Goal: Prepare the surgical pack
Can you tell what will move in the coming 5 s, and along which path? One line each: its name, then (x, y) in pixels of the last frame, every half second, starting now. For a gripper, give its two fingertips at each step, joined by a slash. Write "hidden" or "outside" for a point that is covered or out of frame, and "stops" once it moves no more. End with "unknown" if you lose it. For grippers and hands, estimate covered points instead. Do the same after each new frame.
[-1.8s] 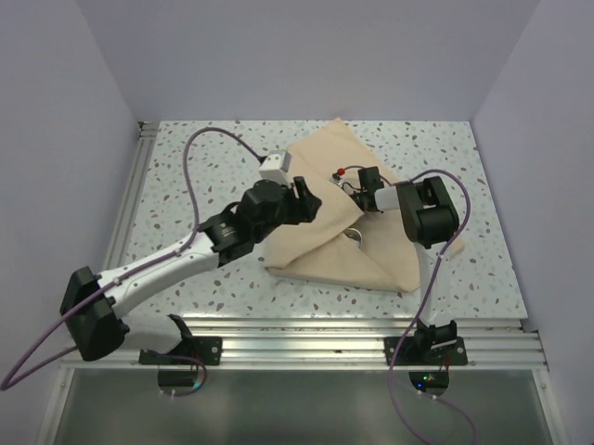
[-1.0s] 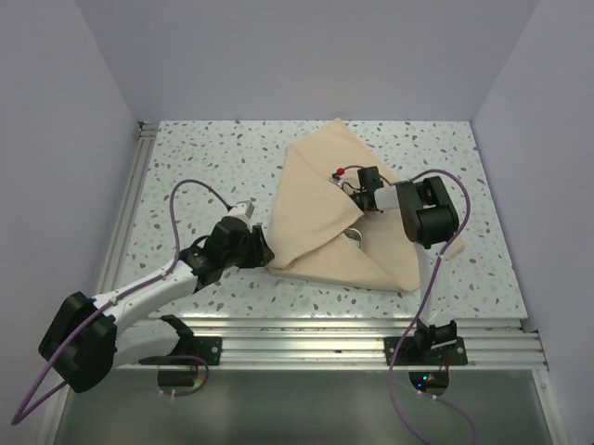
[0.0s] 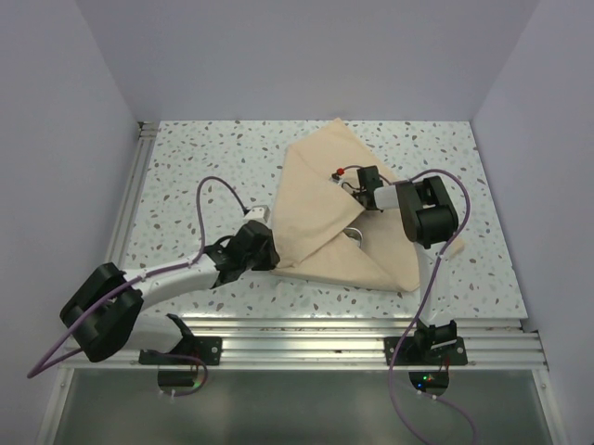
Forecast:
robot's right gripper: (312, 225)/(313, 225) (338, 194)/(342, 200) (430, 201)/(439, 212) (450, 228)/(461, 240) (447, 245)/(455, 254) (452, 244)/(452, 244) (430, 199)/(430, 199) (434, 217)/(434, 217) (452, 243)/(453, 244) (443, 240)/(450, 249) (450, 244)/(457, 253)

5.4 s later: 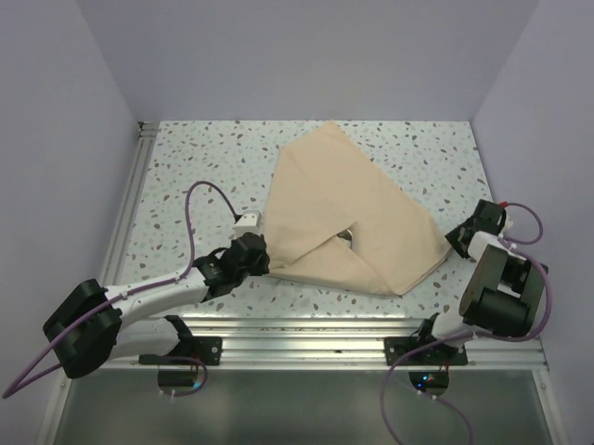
beige wrapping cloth: (344, 220) (344, 220) (344, 220) (343, 220) (339, 218) (334, 217) (323, 213) (315, 208) (309, 202) stops
robot's left gripper: (262, 257)/(267, 257) (262, 257)/(267, 257) (262, 257)/(267, 257) (261, 257)/(267, 257) (261, 257)/(266, 257) (260, 257)/(266, 257) (260, 256)/(265, 256) (261, 253)/(266, 254) (261, 253)/(266, 254) (260, 254)/(266, 255) (247, 251)/(268, 252)
robot's right gripper: (450, 240)/(455, 246) (448, 238)/(458, 249) (447, 243)/(455, 252) (446, 242)/(447, 244) (425, 232)/(425, 232) (405, 203)/(405, 203) (332, 189)/(332, 189) (276, 202)/(276, 202) (267, 211)/(267, 211) (257, 206)/(265, 209) (272, 181)/(283, 184)

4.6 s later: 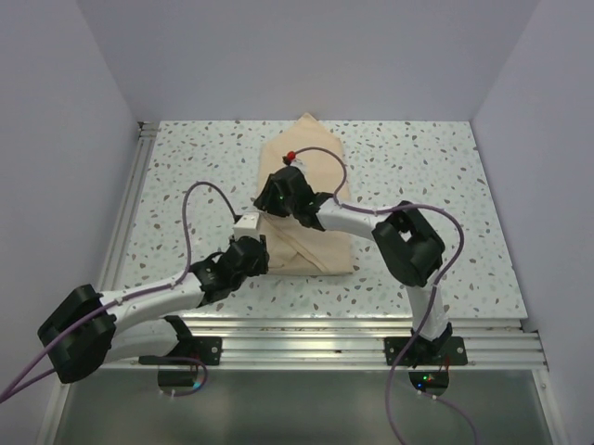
beige wrapping cloth: (305, 200) (304, 200) (304, 200) (304, 200) (304, 200) (304, 200) (304, 200) (303, 203) (302, 211) (304, 218) (304, 220)
robot's left gripper: (257, 254)/(268, 254) (247, 249)/(269, 249) (246, 217)/(268, 215) (245, 218)/(267, 214) (251, 211)/(273, 207) (257, 212)/(268, 210) (259, 217)/(259, 217) (258, 220)/(258, 220) (256, 227)/(256, 227) (256, 236)/(260, 234) (230, 223)/(249, 218)
robot's right gripper: (256, 202)/(265, 205) (289, 189)/(298, 191) (318, 228)/(320, 228) (302, 250)/(304, 250) (295, 255)/(298, 255) (338, 217)/(353, 220) (343, 245)/(359, 248) (339, 257)/(352, 260) (331, 270)/(342, 272) (337, 282)/(351, 284) (340, 228)/(356, 230)

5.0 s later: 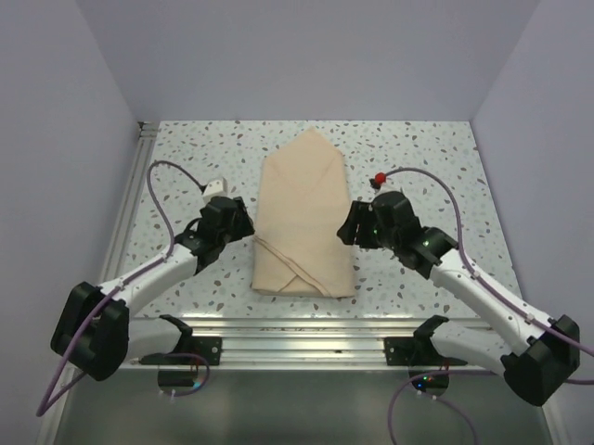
robot's left gripper: (231, 227)/(251, 221) (256, 181)/(261, 180) (265, 195)/(267, 194) (258, 195)/(259, 195) (268, 175)/(270, 174) (261, 167)/(263, 166) (248, 165)/(259, 162) (252, 163)/(263, 160) (262, 159)/(265, 158) (265, 157)/(265, 157) (260, 153)/(260, 153)
robot's right gripper: (339, 233)/(355, 234) (341, 189)/(343, 189) (338, 193)/(338, 193) (340, 190)/(340, 190) (341, 172)/(341, 172) (342, 163)/(343, 163) (342, 152)/(348, 158) (341, 149)/(348, 156) (334, 152)/(338, 156) (335, 154)/(335, 154) (335, 142)/(335, 142)

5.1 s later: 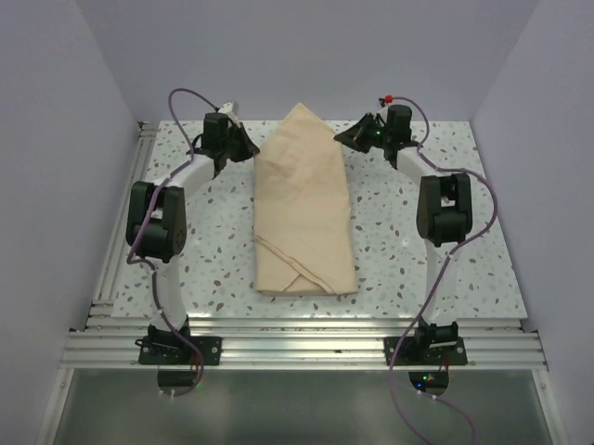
beige wrapping cloth: (303, 210) (303, 212) (305, 227) (306, 245) (307, 258) (308, 262) (308, 262) (308, 262) (311, 258) (327, 239) (344, 225)
robot's left gripper: (258, 151)/(258, 151) (255, 168)/(255, 168) (257, 191)/(257, 191) (257, 237)/(257, 237) (258, 273)/(258, 273) (249, 272)/(258, 270) (241, 270)/(252, 267) (266, 303)/(273, 303) (268, 298)/(271, 298) (282, 255)/(284, 255) (297, 213)/(300, 212)
robot's right gripper: (336, 139)/(336, 139) (343, 153)/(343, 153) (354, 184)/(354, 184) (358, 230)/(358, 230) (359, 266)/(359, 266) (359, 274)/(369, 278) (356, 273)/(366, 274) (332, 293)/(338, 292) (329, 298)/(334, 297) (310, 271)/(315, 269) (315, 217)/(328, 213)

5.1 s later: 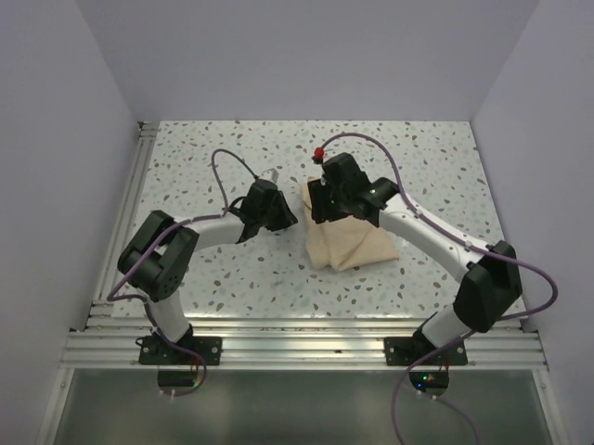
robot's left gripper: (293, 221)/(296, 220) (297, 240)/(299, 240) (304, 248)/(305, 247) (309, 252)/(310, 251) (314, 255)/(315, 254) (317, 255)/(318, 254) (318, 256)/(319, 254) (321, 254)/(322, 253) (325, 251)/(326, 250) (329, 250)/(331, 249) (326, 254)/(328, 253)
robot's right gripper: (314, 215)/(328, 211) (318, 217)/(332, 212) (317, 214)/(331, 209) (326, 218)/(328, 217) (322, 218)/(322, 218) (316, 225)/(316, 225) (312, 220)/(312, 220) (306, 219)/(306, 219) (303, 216)/(303, 216) (303, 217)/(303, 217) (311, 225)/(311, 225)

